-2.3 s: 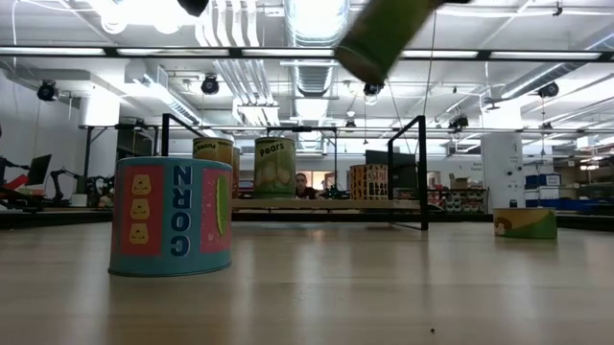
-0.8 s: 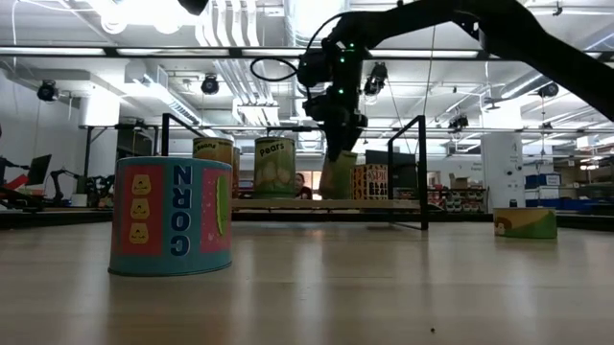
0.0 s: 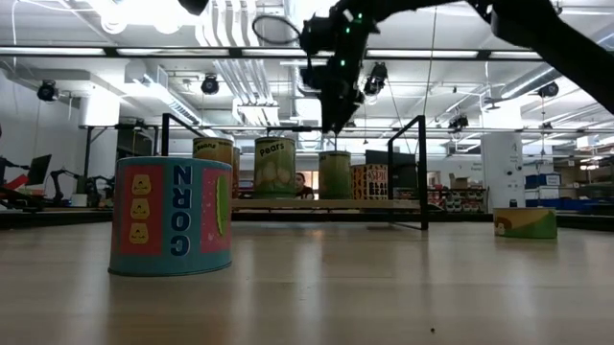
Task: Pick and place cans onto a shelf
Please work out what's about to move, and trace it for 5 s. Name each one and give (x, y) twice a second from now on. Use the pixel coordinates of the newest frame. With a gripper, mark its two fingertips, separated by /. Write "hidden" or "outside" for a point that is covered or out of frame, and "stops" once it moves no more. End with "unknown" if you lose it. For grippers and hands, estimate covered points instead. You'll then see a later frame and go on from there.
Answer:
robot's left gripper: outside outside (315, 70)/(315, 70) (321, 96)/(321, 96) (328, 127)/(328, 127) (333, 148)/(333, 148) (330, 153)/(330, 153) (325, 154)/(325, 154) (323, 154)/(323, 154) (320, 146)/(320, 146) (318, 153)/(318, 153)
robot's right gripper: (324, 135)/(335, 134) (326, 86)/(328, 87) (336, 107)/(336, 107) (355, 116)/(355, 116) (345, 123)/(345, 123) (342, 138)/(342, 138) (341, 147)/(341, 147) (342, 148)/(342, 148) (330, 147)/(330, 147) (335, 146)/(335, 146) (335, 149)/(335, 149)

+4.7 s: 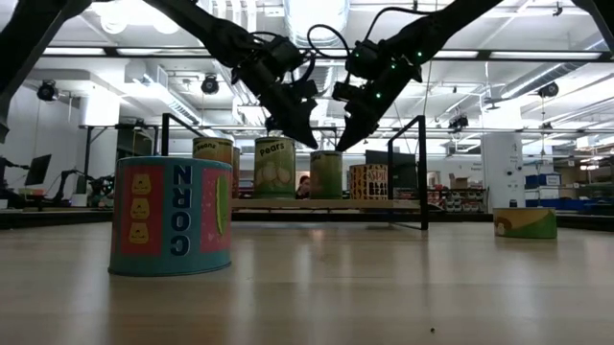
tall green oranges can: (326, 175) (326, 175) (323, 175) (320, 175) (320, 175) (312, 175) (301, 175) (292, 175) hidden hidden hidden
robot's left gripper: (318, 146)/(318, 146) (317, 154)/(317, 154) (312, 153)/(312, 153) (314, 149)/(314, 149) (325, 148)/(325, 148) (311, 158)/(311, 158) (301, 159)/(301, 159) (291, 159)/(291, 159) (284, 159)/(284, 159) (282, 157)/(282, 157) (282, 153)/(282, 153)
robot's right gripper: (335, 148)/(335, 148) (334, 148)/(334, 148) (331, 144)/(331, 144) (331, 140)/(331, 140) (342, 107)/(342, 107) (354, 86)/(354, 86) (361, 85)/(361, 85) stops

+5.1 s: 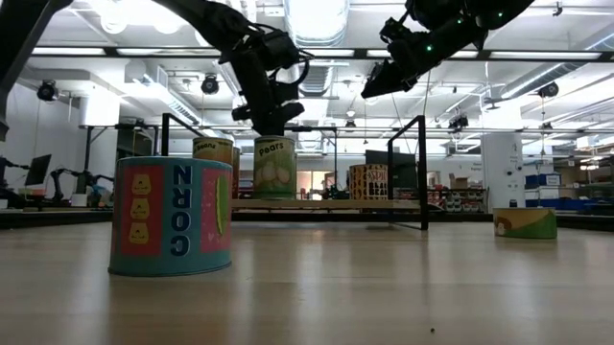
blue and pink corn can: (172, 217) (172, 217) (172, 217) (172, 217) (172, 217) (172, 217) (172, 217) (171, 216) (181, 192) (237, 140) (334, 99)
robot's left gripper: (283, 151)/(283, 151) (304, 126)/(304, 126) (314, 57)/(314, 57) (294, 37)/(294, 37) (292, 30)/(292, 30) outside outside outside outside outside outside
robot's right gripper: (361, 88)/(361, 88) (361, 88)/(361, 88) (368, 61)/(368, 61) (447, 112)/(447, 112) (404, 100)/(404, 100) (321, 115)/(321, 116) (266, 170)/(266, 172) (211, 216)/(214, 214) (165, 207)/(178, 214) (244, 63)/(241, 91) (324, 90)/(334, 96)

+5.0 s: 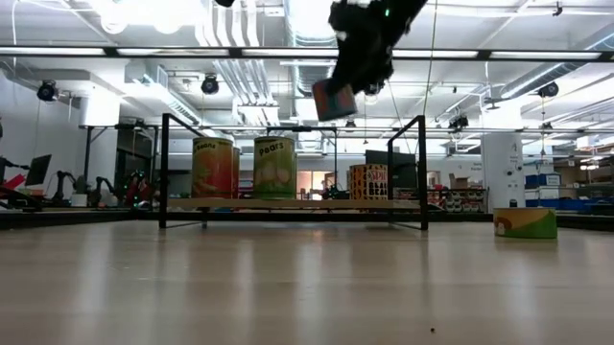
blue and pink corn can: (334, 99) (346, 149) (347, 174) (346, 184) (346, 185) (346, 185) (352, 185) (357, 185) stops
robot's right gripper: (324, 90)/(334, 96) (340, 142)/(348, 138) (341, 169)/(350, 164) (343, 179)/(352, 173) (343, 156)/(347, 151) (338, 170)/(338, 170) (348, 178)/(348, 178) (350, 170)/(350, 170) (346, 108)/(346, 108) (424, 60)/(424, 61) (523, 152)/(523, 154)

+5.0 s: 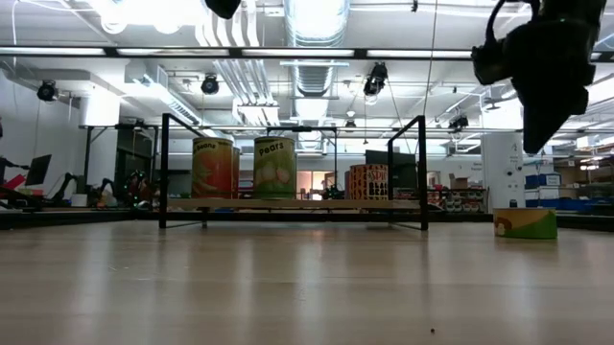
short yellow and green can: (525, 223) (525, 223) (525, 223) (520, 223) (478, 181) (396, 124) (341, 136) (325, 156) (319, 179) (320, 190) (319, 190)
robot's right gripper: (523, 152)/(523, 154) (516, 179)/(532, 185) (520, 235)/(539, 221) (502, 235)/(518, 228) (483, 196)/(499, 199) (364, 84)/(373, 101) (324, 126)/(328, 125) (321, 169)/(321, 165) (314, 181)/(315, 175) (315, 195)/(316, 187) (314, 180)/(315, 173)

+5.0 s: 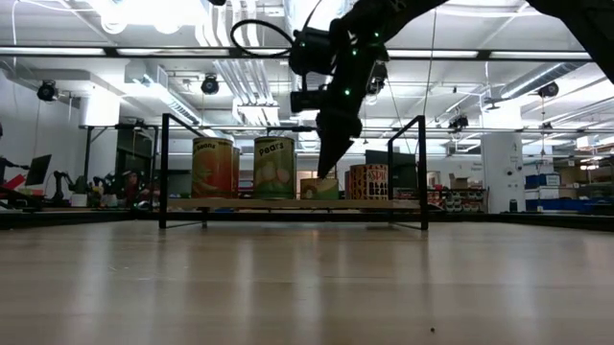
robot's left gripper: outside outside outside outside outside (166, 20)/(166, 20) (149, 12)/(149, 12) (146, 23)/(146, 23) (147, 42)/(147, 42) (148, 54)/(148, 54) (148, 52)/(148, 52)
robot's right gripper: (314, 180)/(315, 173) (333, 140)/(333, 138) (345, 119)/(345, 119) (365, 52)/(365, 52) (385, 40)/(385, 40) (390, 32)/(390, 32) (398, 31)/(398, 31) (417, 16)/(417, 16) (442, 28)/(442, 28) (457, 51)/(457, 51) (475, 47)/(475, 47)

